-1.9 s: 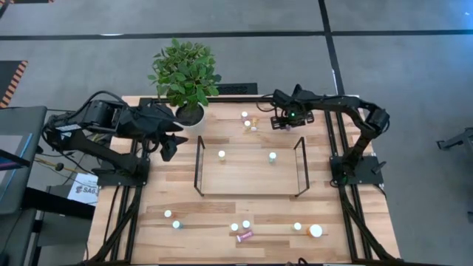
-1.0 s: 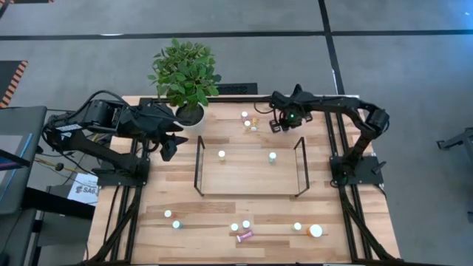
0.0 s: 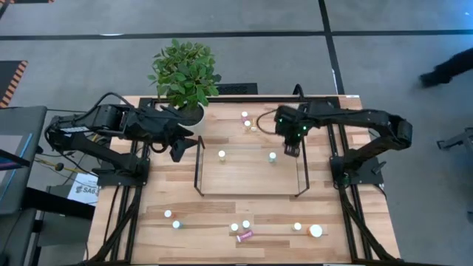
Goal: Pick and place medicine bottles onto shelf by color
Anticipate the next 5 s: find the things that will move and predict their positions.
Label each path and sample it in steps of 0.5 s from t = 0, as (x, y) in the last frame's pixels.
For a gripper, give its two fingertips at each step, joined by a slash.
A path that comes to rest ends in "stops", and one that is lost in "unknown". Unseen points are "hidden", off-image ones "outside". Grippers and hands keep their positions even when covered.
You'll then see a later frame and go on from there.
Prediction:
robot's left gripper: (194, 134)/(198, 142) (201, 129)/(205, 136) (202, 132)/(207, 140) (202, 133)/(206, 140) (202, 133)/(206, 140) (202, 131)/(207, 138) (202, 125)/(206, 134) (200, 125)/(203, 135) (199, 112)/(204, 120) (199, 107)/(205, 115) (199, 107)/(205, 115)
robot's right gripper: (286, 146)/(287, 140) (285, 157)/(284, 151) (282, 163)/(282, 157) (284, 164)/(284, 157) (288, 165)/(287, 154) (287, 153)/(286, 142) (279, 131)/(283, 122) (278, 118)/(287, 112) (292, 113)/(300, 108) (291, 118)/(299, 114) (289, 116)/(297, 112)

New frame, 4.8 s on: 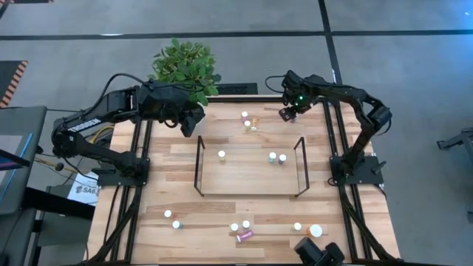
robot's left gripper: (199, 107)/(205, 115) (199, 107)/(205, 115) (199, 107)/(204, 115) (198, 109)/(203, 117) (193, 114)/(198, 122) (195, 119)/(199, 128) (200, 127)/(204, 135) (204, 136)/(207, 144) stops
robot's right gripper: (289, 118)/(297, 113) (291, 119)/(299, 116) (291, 118)/(296, 116) (288, 118)/(292, 115) (270, 126)/(274, 122) (276, 162)/(280, 157) (284, 173)/(285, 167) (281, 177)/(282, 171) (279, 173)/(279, 167) (271, 171)/(272, 165) (270, 171)/(272, 161)

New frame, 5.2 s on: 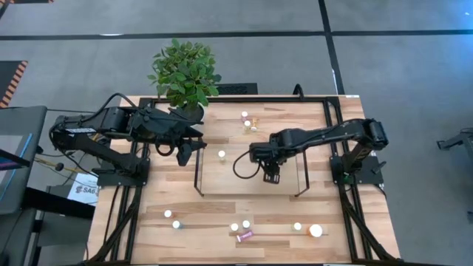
robot's left gripper: (203, 136)/(207, 144) (197, 165)/(200, 173) (173, 212)/(181, 218) (168, 223)/(177, 229) (171, 224)/(180, 228) (173, 225)/(182, 228) (174, 221)/(183, 224) (175, 222)/(181, 224) (182, 225)/(186, 227) (216, 208)/(220, 211) (227, 180)/(231, 182)
robot's right gripper: (268, 168)/(270, 158) (279, 164)/(280, 153) (295, 180)/(295, 168) (303, 194)/(302, 183) (308, 201)/(307, 189) (308, 201)/(307, 189) (309, 201)/(307, 190) (309, 201)/(307, 189) (310, 199)/(309, 188) (307, 195)/(307, 184) (309, 198)/(309, 186)

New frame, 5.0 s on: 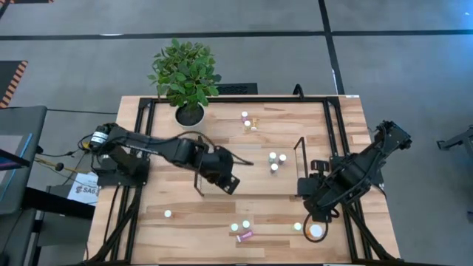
robot's left gripper: (227, 180)/(231, 182) (220, 172)/(223, 175) (215, 163)/(217, 168) (215, 161)/(216, 166) (213, 163)/(213, 168) (214, 160)/(214, 165) (213, 155)/(214, 164) (213, 176)/(216, 186) (190, 209)/(195, 220) (165, 205)/(170, 214) (163, 209)/(171, 215)
robot's right gripper: (309, 198)/(309, 186) (305, 174)/(308, 164) (298, 171)/(302, 163) (296, 171)/(300, 163) (296, 171)/(300, 164) (296, 168)/(300, 161) (296, 168)/(300, 161) (299, 170)/(303, 163) (302, 173)/(304, 166) stops

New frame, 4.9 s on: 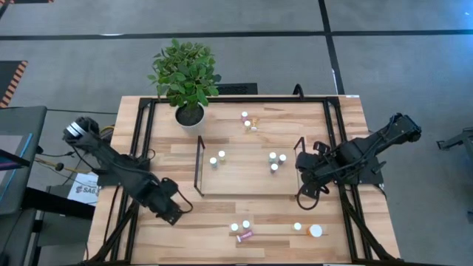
robot's left gripper: (162, 209)/(170, 215) (163, 208)/(171, 213) (165, 213)/(173, 218) (167, 215)/(171, 218) (182, 226)/(186, 229) (215, 219)/(218, 222) (224, 190)/(226, 195) (219, 171)/(218, 176) (217, 171)/(216, 176) (216, 171)/(215, 176) (213, 171)/(212, 176)
robot's right gripper: (302, 176)/(304, 168) (298, 170)/(301, 163) (297, 170)/(300, 162) (297, 170)/(300, 162) (297, 170)/(300, 162) (297, 170)/(300, 162) (298, 170)/(300, 162) (296, 168)/(298, 160) (294, 168)/(298, 161) stops

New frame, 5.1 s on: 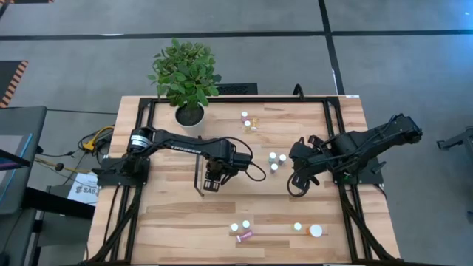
robot's left gripper: (213, 170)/(212, 175) (210, 168)/(208, 176) (218, 166)/(217, 175) (229, 176)/(229, 186) (237, 202)/(239, 213) (236, 211)/(238, 222) (238, 218)/(239, 229) (235, 221)/(237, 232) (235, 223)/(236, 235) (236, 222)/(237, 229) (237, 219)/(237, 224)
robot's right gripper: (292, 169)/(296, 161) (292, 169)/(296, 161) (292, 169)/(296, 161) (292, 169)/(295, 161) (284, 171)/(287, 164) (276, 173)/(279, 166) stops

